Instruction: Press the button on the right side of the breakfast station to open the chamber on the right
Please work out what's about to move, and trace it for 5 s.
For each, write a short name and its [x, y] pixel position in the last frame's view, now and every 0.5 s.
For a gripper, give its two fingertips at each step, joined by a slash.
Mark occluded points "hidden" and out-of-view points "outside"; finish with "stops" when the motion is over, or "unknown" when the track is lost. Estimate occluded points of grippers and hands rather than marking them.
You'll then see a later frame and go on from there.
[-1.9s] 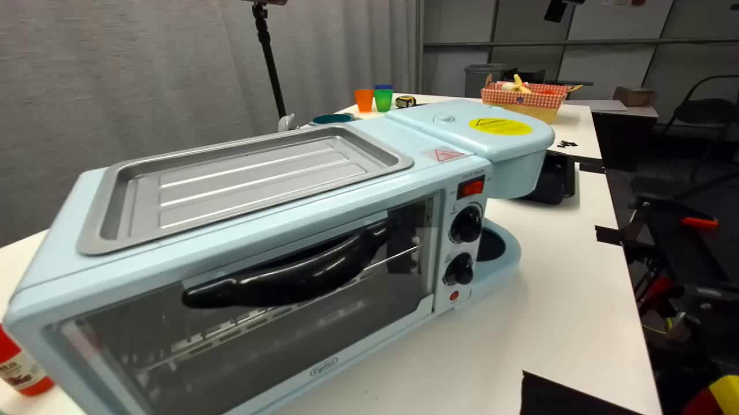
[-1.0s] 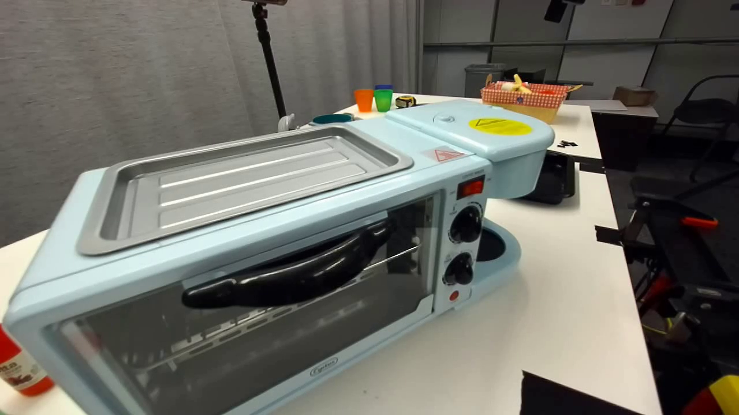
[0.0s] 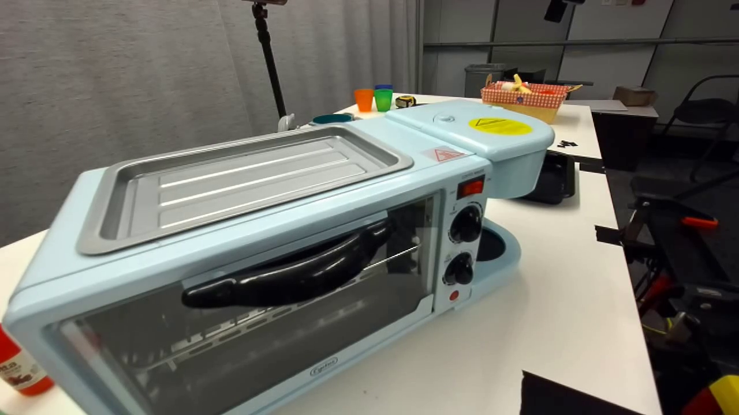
gripper: [553, 21]/[572, 4] [554, 33]/[571, 24] [544, 47]/[562, 50] [518, 57]/[539, 64] [481, 65]/[497, 73] [458, 89]/[471, 100] [442, 94]/[455, 106] [440, 103]/[449, 112] [443, 113]/[444, 114] stops

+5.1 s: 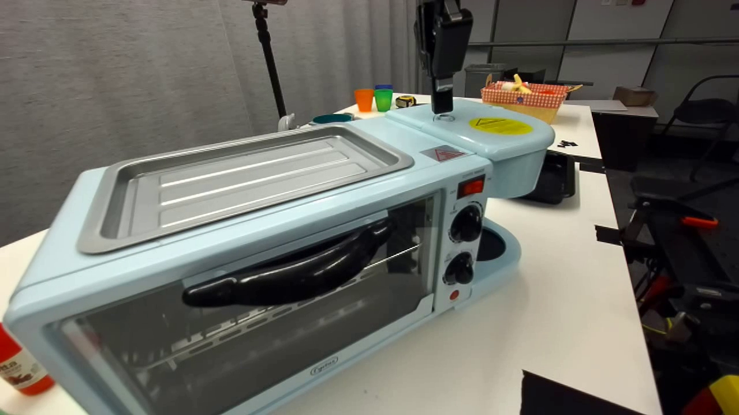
light blue breakfast station: [278, 254] [278, 254] [278, 254] [282, 254] [289, 255] [296, 257] stops
light blue coffee filter chamber: [506, 164] [506, 164] [506, 164] [538, 162] [563, 163] [575, 165] [581, 167] stops
gripper: [443, 112]/[443, 112] [447, 112]/[448, 113] [447, 113]/[448, 113] [450, 113]/[450, 114] [465, 116]/[465, 116] [478, 118]/[479, 118] [486, 115]/[486, 116] [472, 84]/[472, 84] [462, 57]/[468, 61] [468, 32]/[498, 50] [490, 19]/[538, 41]

